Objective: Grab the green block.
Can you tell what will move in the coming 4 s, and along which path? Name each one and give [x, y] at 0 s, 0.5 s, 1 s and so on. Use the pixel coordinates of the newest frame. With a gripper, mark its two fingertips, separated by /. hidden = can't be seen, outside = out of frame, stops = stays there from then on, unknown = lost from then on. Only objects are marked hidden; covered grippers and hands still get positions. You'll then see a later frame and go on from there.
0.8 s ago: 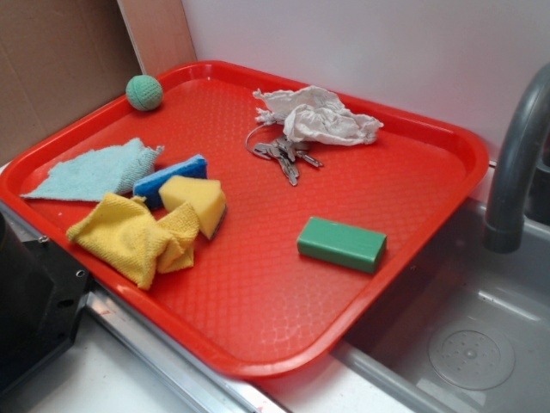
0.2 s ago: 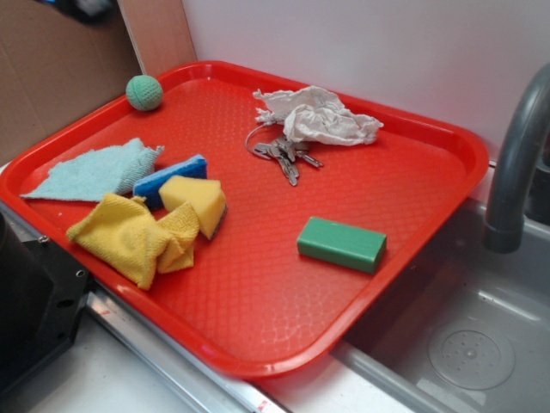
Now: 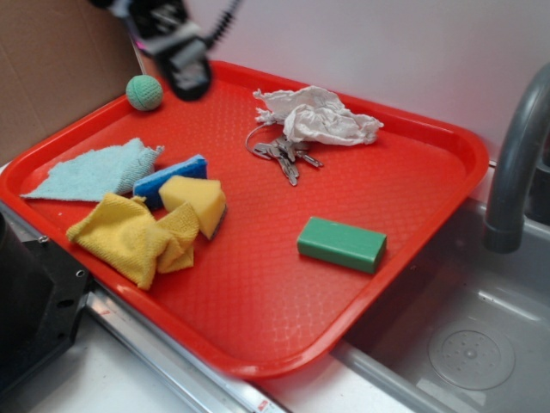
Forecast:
green block: [342, 244] [343, 244] [346, 240] [349, 236] [349, 236] [336, 244] [272, 83] hidden hidden
robot's right gripper: [175, 61]/[200, 91] [296, 156]/[277, 212] [336, 219]/[296, 275] [355, 234]/[326, 291] [341, 243]/[333, 297] [318, 263]/[331, 293] [250, 113]/[270, 127] outside outside

